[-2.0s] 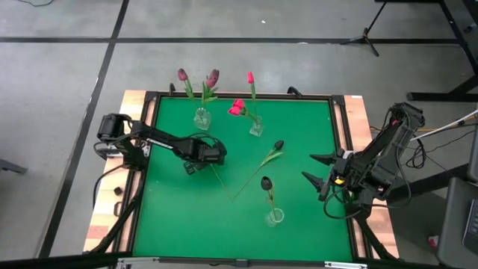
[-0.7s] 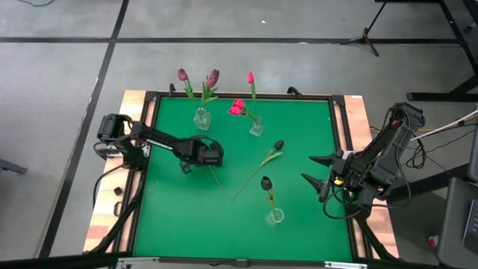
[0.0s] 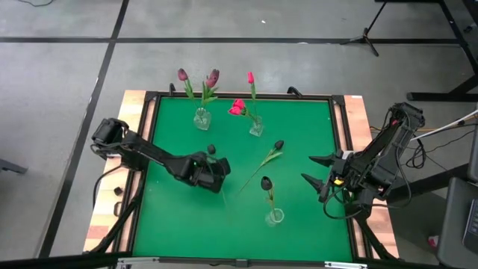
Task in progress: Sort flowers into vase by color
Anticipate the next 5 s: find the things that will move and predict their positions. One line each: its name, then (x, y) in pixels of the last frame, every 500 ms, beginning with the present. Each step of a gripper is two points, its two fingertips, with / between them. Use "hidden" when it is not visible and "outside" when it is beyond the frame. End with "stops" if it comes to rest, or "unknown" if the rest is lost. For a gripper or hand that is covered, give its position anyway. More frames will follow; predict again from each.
black tulip: (217, 169) (221, 153) (230, 160) (240, 167) (250, 173) (263, 175) (268, 177) (270, 179) (273, 187) (279, 203) (284, 197)
robot's left gripper: (218, 171)/(218, 171) (227, 158)/(227, 157) (227, 157)/(227, 157) (244, 162)/(245, 162) (259, 178)/(259, 178) (265, 173)/(266, 173) (280, 174)/(281, 174) (273, 161)/(273, 161) (285, 189)/(285, 190) (283, 205)/(283, 205) (283, 200)/(283, 201)
robot's right gripper: (302, 174)/(309, 158) (302, 173)/(309, 158) (302, 172)/(310, 157) (304, 168)/(312, 152) (305, 169)/(312, 154) (313, 157)/(319, 142) (320, 147)/(325, 132) stops

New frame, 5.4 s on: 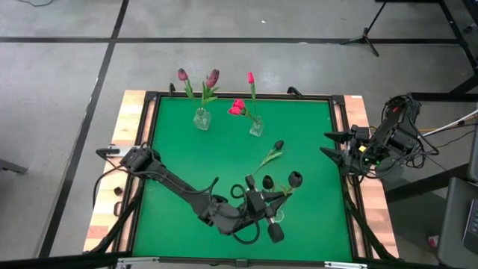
black tulip: (288, 193) (285, 193) (282, 194) (284, 193) (279, 192) (277, 190) (276, 189) (281, 192) (286, 196) (289, 198) (289, 198)
black tulip: (271, 195) (269, 197) (267, 199) (266, 197) (260, 191) (266, 197) (268, 199) (268, 199) stops
robot's left gripper: (290, 191)/(290, 191) (288, 192)/(289, 192) (283, 194)/(283, 194) (285, 195)/(285, 195) (279, 190)/(279, 191) (279, 190)/(279, 190) (279, 191)/(279, 191) (285, 198)/(288, 203) (283, 204)/(287, 212) (264, 220)/(268, 228) (254, 199)/(258, 204)

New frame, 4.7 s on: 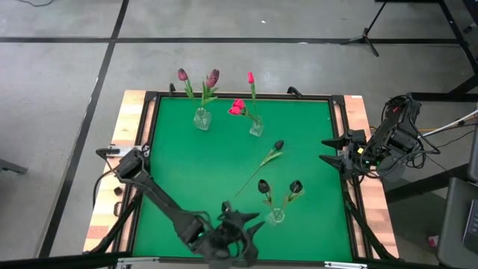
black tulip: (268, 198) (272, 196) (271, 195) (273, 194) (277, 191) stops
robot's left gripper: (260, 214)/(264, 221) (242, 186)/(246, 191) (240, 194)/(241, 195) (254, 191)/(255, 192) (253, 196)/(253, 196) (225, 186)/(225, 186) (230, 167)/(230, 167) (278, 162)/(278, 162) (262, 158)/(262, 158) (254, 155)/(254, 155) (252, 150)/(252, 150)
robot's right gripper: (319, 157)/(321, 143) (319, 157)/(321, 143) (319, 161)/(321, 146) (319, 159)/(321, 145) (319, 159)/(321, 145) (319, 159)/(322, 144) (319, 161)/(322, 146) (320, 166)/(321, 151) (320, 167)/(321, 152) (320, 164)/(322, 149) (321, 172)/(322, 156)

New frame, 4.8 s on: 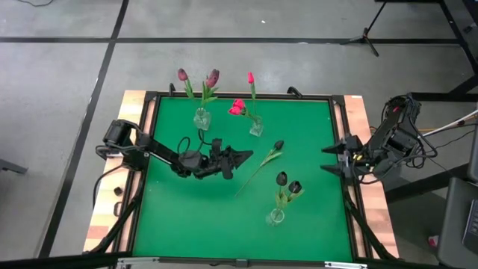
robot's left gripper: (253, 152)/(253, 152) (252, 151)/(252, 151) (248, 139)/(248, 139) (249, 140)/(249, 140) (250, 143)/(250, 143) (253, 156)/(253, 156) (261, 181)/(261, 182) (255, 170)/(259, 176) (254, 162)/(258, 169) (256, 169)/(260, 175) (258, 163)/(262, 169)
robot's right gripper: (320, 167)/(322, 151) (324, 179)/(323, 163) stops

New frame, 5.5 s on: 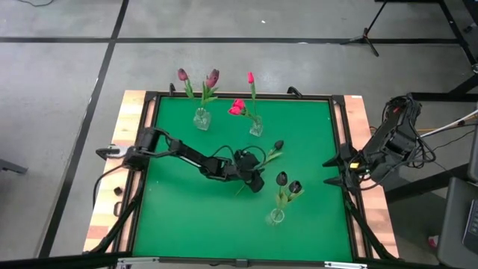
black tulip: (266, 161) (266, 161) (267, 162) (271, 161) (270, 134) (265, 126) (263, 136) (261, 147) (264, 146) (268, 148) (270, 149)
robot's left gripper: (261, 163)/(265, 169) (259, 163)/(263, 169) (260, 167)/(260, 168) (264, 166)/(264, 166) (263, 145)/(263, 145) (256, 141)/(256, 141) (250, 154)/(250, 154) (252, 172)/(252, 172) (260, 163)/(260, 163) (263, 163)/(263, 163) (265, 164)/(265, 164)
robot's right gripper: (324, 182)/(323, 166) (323, 183)/(323, 168) (323, 183)/(323, 168) (323, 183)/(323, 168) (323, 183)/(323, 168) (321, 180)/(322, 165) (320, 180)/(320, 165) (321, 183)/(315, 166) (289, 182)/(285, 164) (262, 188)/(259, 166) (256, 181)/(254, 161)

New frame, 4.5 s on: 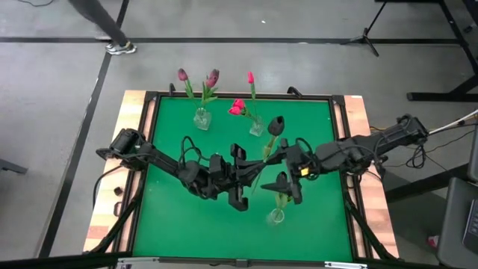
black tulip: (268, 148) (270, 149) (272, 146) (271, 143) (270, 142) (270, 147) (268, 151) (263, 156) (260, 158) stops
robot's left gripper: (263, 163)/(263, 163) (265, 164)/(265, 164) (265, 164)/(265, 164) (264, 156)/(264, 156) (263, 161)/(264, 165) (265, 163)/(267, 168) (268, 170)/(269, 175) (264, 173)/(266, 178) (263, 175)/(264, 180) stops
robot's right gripper: (262, 188)/(259, 166) (256, 181)/(254, 161) (255, 174)/(254, 165) (256, 168)/(256, 168) (261, 166)/(261, 166) (264, 170)/(264, 170) (262, 174)/(262, 174) (262, 177)/(262, 177) (258, 182)/(258, 182) stops

